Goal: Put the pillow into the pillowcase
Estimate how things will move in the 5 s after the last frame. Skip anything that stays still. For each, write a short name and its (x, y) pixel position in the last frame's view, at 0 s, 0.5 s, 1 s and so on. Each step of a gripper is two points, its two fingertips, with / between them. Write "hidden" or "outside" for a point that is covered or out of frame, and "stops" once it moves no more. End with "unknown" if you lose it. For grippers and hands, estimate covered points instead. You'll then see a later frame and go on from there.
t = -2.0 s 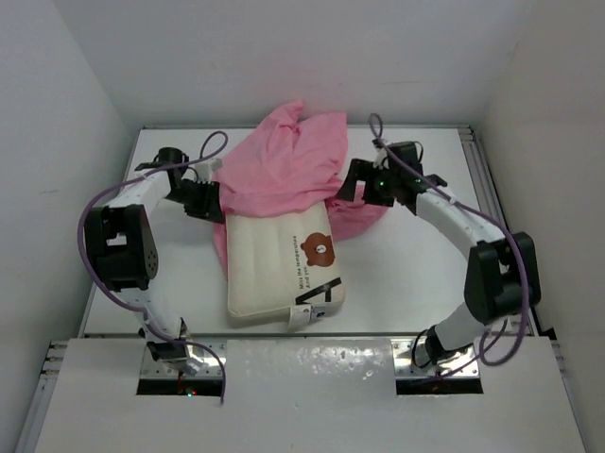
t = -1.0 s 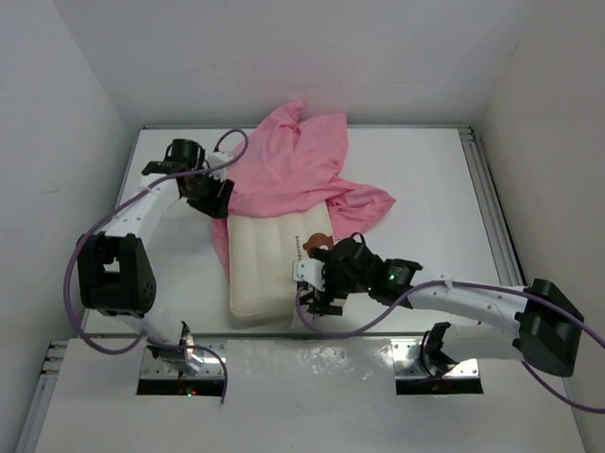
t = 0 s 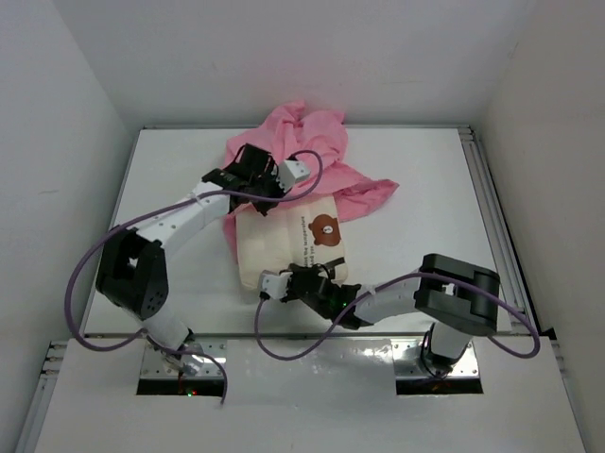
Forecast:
cream pillow with bear print: (285, 222) (292, 182) (280, 182) (273, 180) (272, 179) (278, 177) (283, 175) (282, 175) (283, 188) (287, 193) (288, 195)
pink satin pillowcase: (297, 168) (294, 142) (277, 151) (266, 153) (265, 151) (272, 147) (278, 144) (279, 145) (275, 160) stops
robot's left gripper: (278, 205)/(279, 206) (276, 187)/(277, 188) (259, 173)/(280, 193) (223, 225)/(232, 233) (212, 219)/(233, 239) (231, 215)/(247, 229) (247, 219)/(248, 220) (246, 221)/(247, 222) (237, 273)/(238, 275) (249, 234)/(250, 248) (279, 159)/(294, 183)
robot's right gripper: (290, 265)/(291, 264) (300, 218)/(301, 217) (300, 206)/(301, 205) (295, 211)/(296, 210) (292, 211)/(293, 211) (302, 209)/(303, 208) (302, 210)/(303, 210) (303, 209)/(304, 209) (312, 225)/(313, 225) (321, 234)/(347, 220) (351, 221)/(375, 235)

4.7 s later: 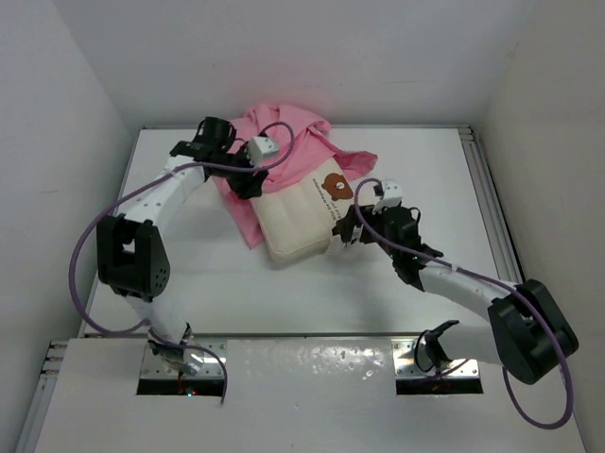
cream pillow with bear print: (288, 195) (288, 195) (281, 189) (278, 191) (265, 193) (262, 209) (262, 211) (262, 211) (262, 211) (262, 211) (264, 204)
pink satin pillowcase: (281, 160) (278, 159) (274, 157) (274, 162) (245, 157) (227, 182) (223, 178) (222, 176) stops
robot's left gripper: (256, 180)/(263, 194) (288, 170)/(298, 184) (302, 150)/(303, 152) (313, 161)/(314, 163) (308, 187)/(308, 194) (237, 161)/(260, 179) (247, 231)/(249, 255) (254, 246)/(249, 272) (247, 251)/(240, 268) (249, 267)/(238, 290) (253, 258)/(253, 260)
robot's right gripper: (338, 221)/(368, 217) (346, 230)/(365, 249) (327, 211)/(328, 212) (315, 206)/(316, 206) (324, 208)/(326, 208) (316, 193)/(340, 184) (327, 134)/(343, 136) (327, 141)/(341, 154) (328, 138)/(340, 153) (325, 146)/(337, 160) (326, 150)/(338, 163)

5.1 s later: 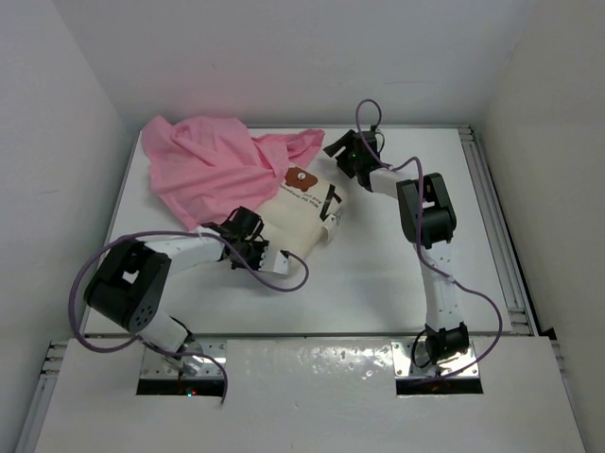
cream pillow with bear print: (265, 203) (259, 239) (259, 240) (265, 229) (273, 204) (290, 170) (273, 252) (248, 255) (248, 257) (243, 250) (234, 231)
pink satin pillowcase: (218, 174) (219, 190) (219, 191) (224, 183) (238, 175) (287, 191) (288, 252) (271, 278) (267, 282) (267, 267) (271, 220)
robot's left gripper: (253, 261)/(253, 262) (235, 287)/(234, 289) (235, 286)/(234, 288) (234, 285)/(234, 287) (234, 244)/(234, 246) (208, 126)/(210, 128) (191, 97)/(194, 99) (206, 182)/(208, 183) (147, 213)/(188, 223) (148, 204)/(186, 212) (149, 201)/(186, 212)
robot's right gripper: (326, 150)/(339, 163) (307, 148)/(321, 162) (333, 175)/(351, 187) (309, 186)/(323, 191) (334, 184)/(334, 184) (393, 95)/(394, 95) (399, 89)/(400, 89) (319, 174)/(345, 165) (321, 252)/(347, 242) (315, 272)/(316, 272) (295, 132)/(317, 129)

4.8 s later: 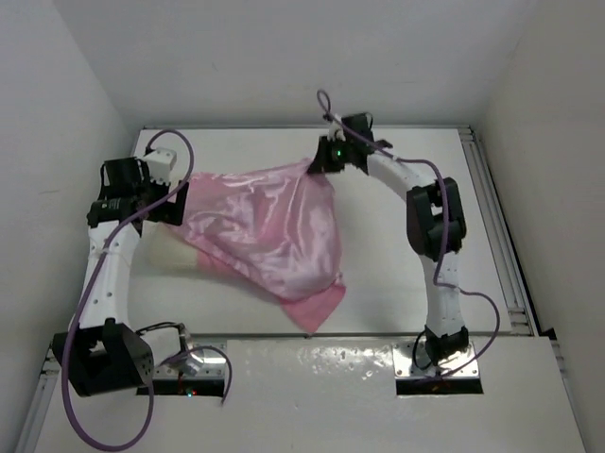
cream pillow with bear print: (232, 236) (239, 222) (244, 213) (244, 213) (248, 213) (268, 212) (286, 206) (286, 205) (286, 197) (288, 184) (290, 174)
pink satin pillowcase: (269, 231) (273, 203) (276, 185) (278, 183) (281, 180) (291, 172) (306, 165) (304, 164) (298, 159) (295, 151) (297, 154)
robot's left gripper: (144, 202)/(182, 212) (160, 221)/(192, 235) (197, 213)/(212, 230) (148, 214)/(176, 220) (145, 213)/(174, 217) (197, 197)/(223, 212) (260, 179)/(278, 204) (267, 184)/(284, 210) (281, 197)/(283, 200) (283, 171)/(284, 173) (298, 174)/(299, 176)
robot's right gripper: (308, 172)/(309, 172) (290, 171)/(309, 167) (255, 215)/(277, 197) (226, 232)/(244, 207) (276, 229)/(276, 228) (330, 168)/(332, 167) (357, 177)/(382, 184) (313, 237)/(330, 257) (286, 228)/(296, 251) (311, 213)/(311, 215) (313, 170)/(313, 171)

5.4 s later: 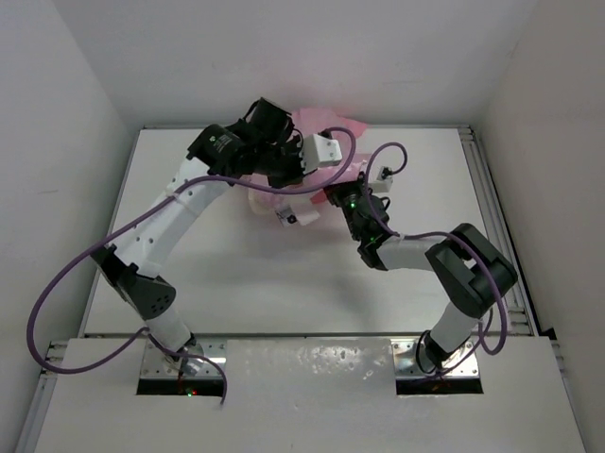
cream pillow with bear print: (294, 170) (282, 165) (274, 188) (271, 204) stops
pink satin pillowcase: (301, 156) (280, 158) (261, 172) (252, 179) (256, 183) (259, 186) (257, 184) (255, 183) (258, 186) stops
robot's left gripper: (303, 182)/(303, 184) (304, 187)/(304, 190) (273, 160)/(274, 162) (282, 167)/(283, 169) (276, 202)/(288, 233) (295, 234)/(305, 266) (282, 258)/(285, 291) (270, 267)/(270, 269) (239, 260)/(248, 286) (244, 238)/(263, 245) (241, 284)/(266, 287)
robot's right gripper: (322, 166)/(322, 167) (315, 141)/(316, 143) (333, 183)/(358, 188) (311, 205)/(336, 194) (322, 194)/(323, 193) (345, 184)/(370, 194) (369, 199)/(387, 215) (330, 208)/(337, 213) (336, 215)/(337, 215) (334, 215)/(335, 215) (334, 205)/(335, 206)

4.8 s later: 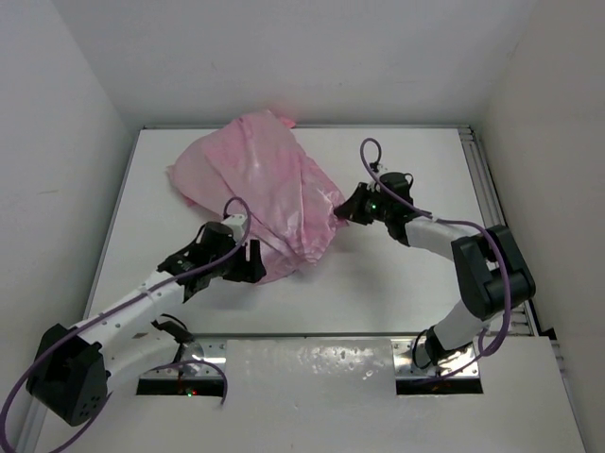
cream pillow with bear print: (270, 205) (270, 205) (270, 205) (294, 169) (319, 138) (327, 102) (304, 160) (277, 180) (276, 196) (276, 191) (276, 183)
pink satin pillowcase: (259, 189) (259, 187) (259, 187) (266, 161) (291, 155) (292, 111) (298, 157) (275, 161) (270, 175) (270, 169) (269, 160)
robot's left gripper: (244, 268)/(265, 271) (250, 280)/(272, 282) (263, 273)/(265, 273) (218, 147)/(220, 148) (164, 70)/(167, 71) (135, 7)/(138, 8) (210, 141)/(212, 142) (224, 198)/(225, 198) (223, 217)/(225, 217) (222, 216)/(223, 216) (189, 168)/(191, 169)
robot's right gripper: (335, 212)/(335, 212) (333, 204)/(333, 204) (333, 205)/(334, 205) (358, 137)/(358, 137) (389, 49)/(390, 49) (422, 16)/(423, 16) (347, 154)/(348, 155) (328, 224)/(331, 225) (326, 253)/(338, 263) (321, 239)/(329, 242) (336, 189)/(336, 189)

